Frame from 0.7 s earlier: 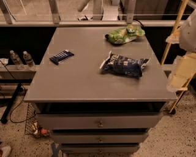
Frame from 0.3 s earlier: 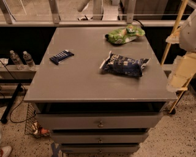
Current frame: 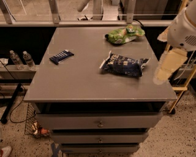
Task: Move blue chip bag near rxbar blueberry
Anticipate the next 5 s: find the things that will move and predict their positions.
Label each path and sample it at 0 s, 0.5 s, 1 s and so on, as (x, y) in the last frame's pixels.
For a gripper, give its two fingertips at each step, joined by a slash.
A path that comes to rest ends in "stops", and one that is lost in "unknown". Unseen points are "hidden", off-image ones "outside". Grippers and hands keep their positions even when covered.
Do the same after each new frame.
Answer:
blue chip bag: (124, 65) (124, 65) (124, 65) (124, 65) (124, 65) (126, 64) (125, 58) (116, 47) (99, 39) (83, 39) (73, 42)
robot gripper with yellow fingers: (157, 82)/(159, 39) (133, 74)/(137, 35) (118, 72)/(123, 38) (112, 73)/(116, 44) (112, 74)/(116, 49) (113, 68)/(115, 58) (113, 57)/(114, 52) (107, 42)/(108, 38) (90, 35)/(92, 31) (74, 34)/(76, 31) (64, 39)/(66, 35)

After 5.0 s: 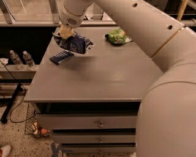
blue chip bag: (73, 42) (72, 44) (70, 45) (69, 49) (69, 52) (69, 55) stops
robot gripper with yellow fingers: (64, 39)/(66, 35) (62, 40)/(65, 36) (61, 42)/(63, 38) (61, 48)/(64, 37) (60, 53)/(64, 36) (64, 56)/(68, 34) (74, 55)/(79, 28) (92, 63)/(97, 30) (107, 75)/(114, 37) (114, 76)/(121, 38) (132, 79)/(142, 38)

